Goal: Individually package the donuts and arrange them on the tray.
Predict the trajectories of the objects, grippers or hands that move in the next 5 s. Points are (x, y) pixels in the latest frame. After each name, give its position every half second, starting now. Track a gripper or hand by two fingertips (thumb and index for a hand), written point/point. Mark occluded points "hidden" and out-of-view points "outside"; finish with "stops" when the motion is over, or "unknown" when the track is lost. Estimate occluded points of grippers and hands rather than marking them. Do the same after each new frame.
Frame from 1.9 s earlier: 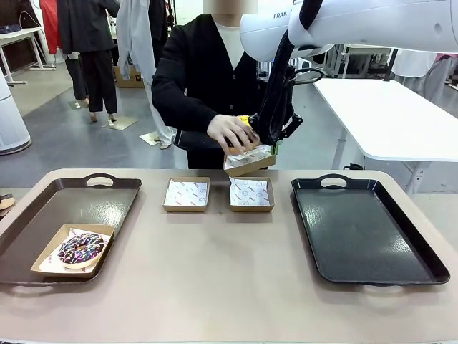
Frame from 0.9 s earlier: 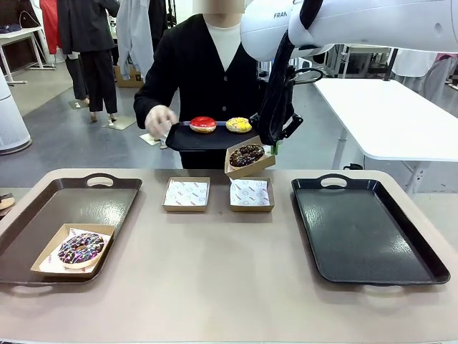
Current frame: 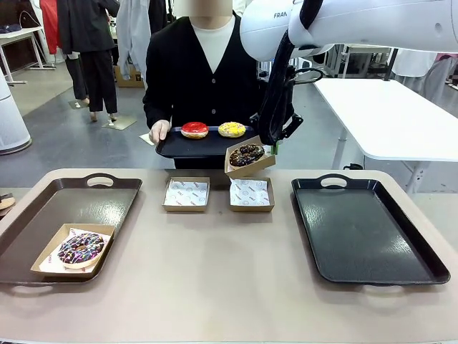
chocolate donut with sprinkles: (247, 156) (262, 143) (313, 146) (325, 167) (337, 189) (347, 206) (347, 206) (347, 206) (347, 208) (347, 211) (346, 216)
red glazed donut: (195, 130) (196, 128) (208, 125) (210, 122) (212, 120) (214, 118) stops
yellow glazed donut: (232, 130) (234, 128) (244, 125) (246, 124) (248, 122) stops
paper-lined cardboard box: (250, 158) (266, 143) (321, 146) (333, 167) (346, 188) (356, 204) (356, 204) (356, 204) (356, 207) (356, 209) (355, 213)
small dark serving tray: (210, 142) (213, 140) (225, 137) (227, 135) (229, 133) (230, 132) stops
hand on the left: (163, 138)/(157, 143) (165, 135)/(159, 140) (176, 131)/(170, 138) (179, 129)/(173, 135) (181, 126)/(175, 133) (183, 124)/(177, 131) stops
hand on the right: outside (262, 128)/(269, 135) (274, 133)/(281, 139) (276, 131)/(282, 138) (278, 130)/(283, 136) (280, 129)/(284, 135) (280, 127)/(284, 134) (281, 126)/(284, 133) stops
robot's left gripper: outside (7, 168)/(7, 198) (76, 158)/(59, 181) (121, 160)/(95, 173) (142, 172)/(114, 177) (159, 178)/(130, 179) (174, 188)/(146, 188) (178, 190)/(150, 190) stops
robot's right gripper: (275, 152)/(274, 152) (293, 138)/(293, 138) (348, 144)/(347, 144) (384, 176)/(384, 176) (389, 205)/(388, 205) (388, 206)/(388, 206) (388, 206)/(388, 206) (388, 206)/(388, 206) (388, 206)/(388, 206) (388, 206)/(388, 206) (387, 214)/(386, 214)

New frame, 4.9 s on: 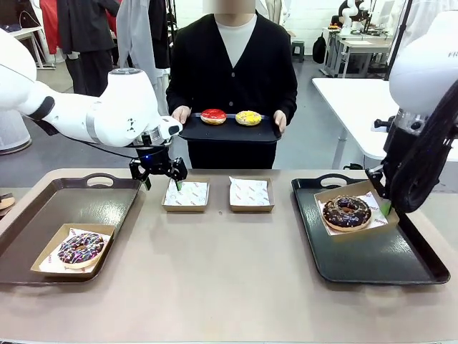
chocolate donut with sprinkles: (346, 214) (346, 224) (345, 237) (344, 252) (344, 250) (342, 248) (342, 250) (343, 252) stops
paper-lined cardboard box: (356, 211) (355, 221) (354, 234) (352, 249) (353, 248) (351, 247) (351, 248) (352, 250) stops
robot's left gripper: (179, 189)/(151, 189) (178, 184)/(150, 185) (178, 187)/(149, 188) (178, 191)/(150, 192) (180, 194)/(152, 194) (181, 194)/(153, 194) (180, 194)/(154, 194) (177, 195)/(159, 195) (170, 196)/(166, 196) stops
robot's right gripper: (387, 211)/(387, 211) (385, 222)/(385, 222) (384, 237)/(384, 237) (382, 248)/(382, 248) (383, 248)/(382, 248) (380, 247)/(380, 247) (379, 247)/(379, 247) (395, 247)/(364, 244) (396, 246)/(363, 243) (400, 245)/(360, 241) (401, 246)/(360, 242)

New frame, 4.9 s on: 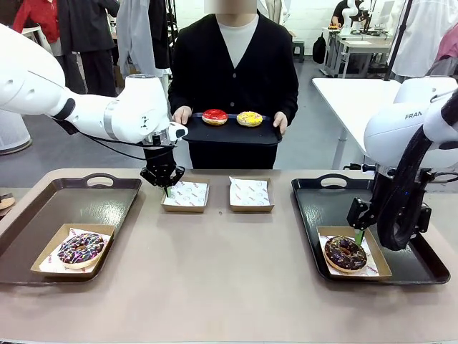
red glazed donut: (215, 117) (215, 117) (215, 117) (215, 117) (215, 117) (215, 119) (211, 112) (203, 128) (195, 152) (196, 156) (197, 156)
paper-lined cardboard box: (185, 195) (189, 184) (193, 170) (195, 155) stops
hand on the left: (184, 123)/(178, 128) (184, 122)/(179, 128) (185, 122)/(180, 128) (185, 118)/(180, 125) (207, 109)/(212, 112) (216, 115)/(226, 117) (215, 109)/(225, 111) (200, 127)/(218, 131) (182, 152)/(210, 158) (181, 139)/(197, 145) outside
hand on the right: (276, 125)/(283, 134) (276, 125)/(283, 134) (277, 127)/(284, 135) (279, 129)/(284, 136) (278, 130)/(283, 137) (278, 131)/(283, 137) (277, 132)/(282, 138) (276, 132)/(282, 138) (276, 132)/(281, 138) (273, 133)/(279, 138) (270, 133)/(276, 139)
robot's left gripper: (168, 195)/(168, 195) (170, 190)/(169, 190) (173, 165)/(172, 165) (175, 152)/(174, 152) stops
robot's right gripper: (401, 246)/(360, 242) (409, 237)/(369, 228) (449, 213)/(426, 184) outside outside stops

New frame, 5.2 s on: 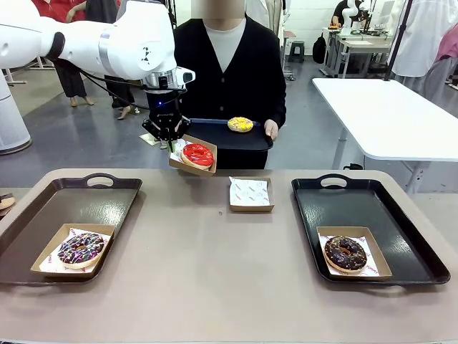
red glazed donut: (197, 156) (197, 156) (193, 156) (161, 149) (127, 164) (110, 177) (105, 181) (105, 181) (104, 181) (95, 186) (96, 190)
yellow glazed donut: (240, 125) (240, 125) (241, 124) (245, 122) (248, 119) (246, 119) (244, 119) stops
paper-lined cardboard box: (193, 156) (193, 156) (189, 154) (156, 147) (121, 162) (104, 174) (99, 178) (99, 179) (98, 179) (88, 184) (89, 188)
small dark serving tray: (221, 135) (220, 135) (222, 134) (227, 132) (229, 129) (227, 129) (225, 129) stops
hand on the right: (268, 134)/(273, 140) (268, 135)/(273, 140) (269, 134)/(275, 139) (273, 130)/(279, 136) (276, 127)/(282, 134) (274, 127)/(279, 133) (273, 127)/(278, 133) stops
robot's left gripper: (172, 150)/(172, 150) (172, 150)/(172, 150) (171, 150)/(171, 150) (138, 139)/(138, 139) (98, 156)/(98, 156) (79, 174)/(79, 174) (77, 175)/(77, 175) (77, 175)/(77, 175) (77, 176)/(76, 176) (66, 181)/(66, 181) (68, 185)/(68, 185)
robot's right gripper: outside outside outside (423, 182)/(411, 152) (361, 160)/(336, 140) (324, 165)/(294, 154) (313, 170)/(284, 159) (315, 168)/(285, 157) (315, 168)/(285, 158) (303, 170)/(271, 166) (291, 175)/(262, 172)

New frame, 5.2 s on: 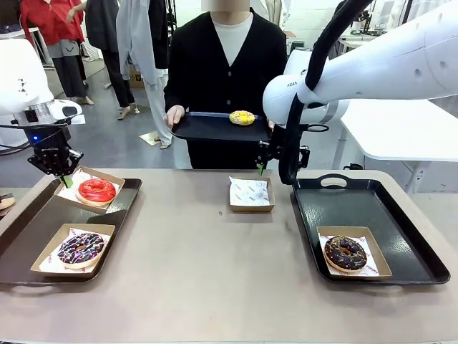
red glazed donut: (96, 192) (98, 194) (104, 196) (106, 195) (108, 195) (110, 195) stops
paper-lined cardboard box: (89, 190) (92, 192) (99, 193) (101, 193) (103, 193) (104, 193) (105, 195) (105, 198) stops
paper-lined cardboard box: (251, 194) (251, 194) (251, 194) (251, 194) (251, 194) (251, 194) (251, 194) (252, 194) (253, 193) (254, 180) (257, 150)
robot's left gripper: (69, 186)/(68, 186) (71, 188)/(71, 188) (78, 189)/(77, 189) (81, 189)/(80, 189) (82, 190)/(81, 190) (83, 190)/(83, 190) (98, 186)/(68, 187) (98, 186)/(68, 188) (98, 186)/(67, 188) (102, 182)/(72, 188) (73, 164)/(53, 184)
robot's right gripper: (290, 177)/(261, 173) (287, 184)/(259, 180) (286, 188)/(258, 185) (287, 190)/(260, 187) (287, 194)/(259, 192) (286, 193)/(259, 192) (273, 196)/(270, 196) (276, 196)/(268, 196) (272, 195)/(272, 195) (273, 183)/(273, 183) (282, 148)/(282, 148)

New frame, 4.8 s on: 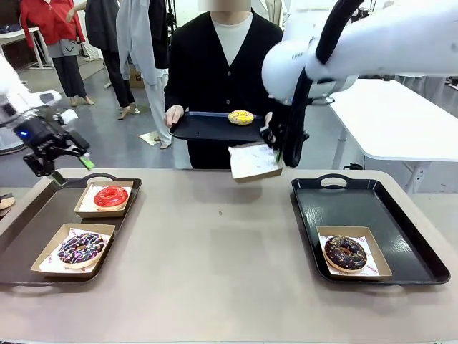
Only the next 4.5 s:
yellow glazed donut: (240, 118) (240, 117) hidden hidden (239, 105) (233, 104) (241, 122) (243, 129) (242, 130) (255, 125)
paper-lined cardboard box: (255, 162) (260, 133) (245, 125) (243, 128) (244, 129) (244, 129) (244, 130) (244, 131) (244, 131) (258, 125)
small dark serving tray: (221, 127) (221, 126) (220, 126) (223, 128) (223, 129) (224, 130) (225, 132) (224, 132) (220, 133) (214, 134)
hand on the left: (175, 121)/(169, 127) (174, 120)/(167, 128) (216, 96)/(221, 93) (242, 115)/(252, 114) (240, 105)/(249, 107) (233, 98)/(243, 101) (242, 115)/(256, 118) (241, 116)/(255, 119) (181, 115)/(180, 122) (166, 127)/(161, 134)
hand on the right: (268, 125)/(273, 131) outside (271, 128)/(273, 133) (273, 129)/(273, 135) (274, 130)/(275, 135) (274, 130)/(275, 135) (275, 129)/(277, 135) (274, 130)/(275, 136) (272, 132)/(273, 138) (266, 134)/(269, 140)
robot's left gripper: (94, 171)/(68, 185) (31, 156)/(22, 185) (10, 165)/(6, 198) outside stops
robot's right gripper: (277, 163)/(277, 163) (283, 132)/(283, 132) (268, 124)/(268, 124) (266, 127)/(265, 127) (266, 127)/(266, 127) (266, 127)/(266, 127) (266, 127)/(266, 127) (266, 128)/(266, 128) (266, 128)/(266, 128) (277, 122)/(277, 122)

